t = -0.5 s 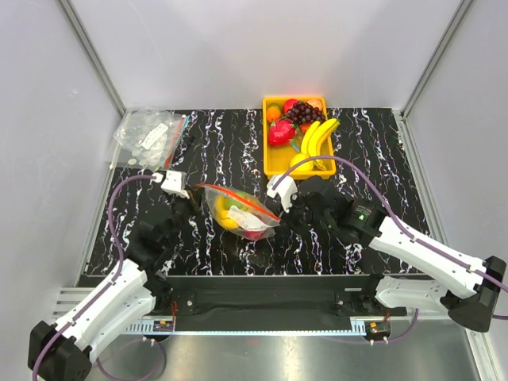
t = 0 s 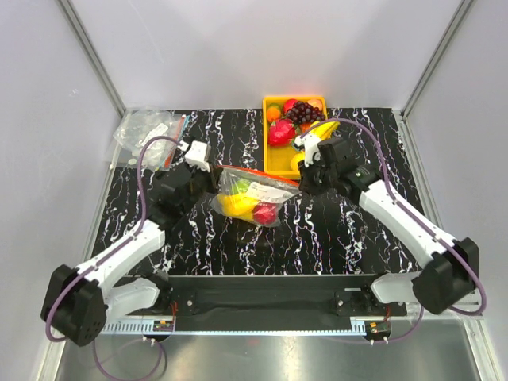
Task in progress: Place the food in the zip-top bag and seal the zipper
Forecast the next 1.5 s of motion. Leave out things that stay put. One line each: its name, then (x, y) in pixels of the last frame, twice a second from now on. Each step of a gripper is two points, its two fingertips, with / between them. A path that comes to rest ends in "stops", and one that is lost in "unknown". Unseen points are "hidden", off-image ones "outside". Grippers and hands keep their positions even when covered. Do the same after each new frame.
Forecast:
clear zip-top bag with fruit: (254, 195) (270, 179) stops
robot's left gripper: (221, 167)/(221, 167) (215, 146)/(241, 151) (184, 165)/(211, 169) (180, 204)/(206, 212)
robot's right gripper: (301, 187)/(302, 187) (308, 159)/(327, 153) (336, 152)/(363, 158) (348, 193)/(372, 200)

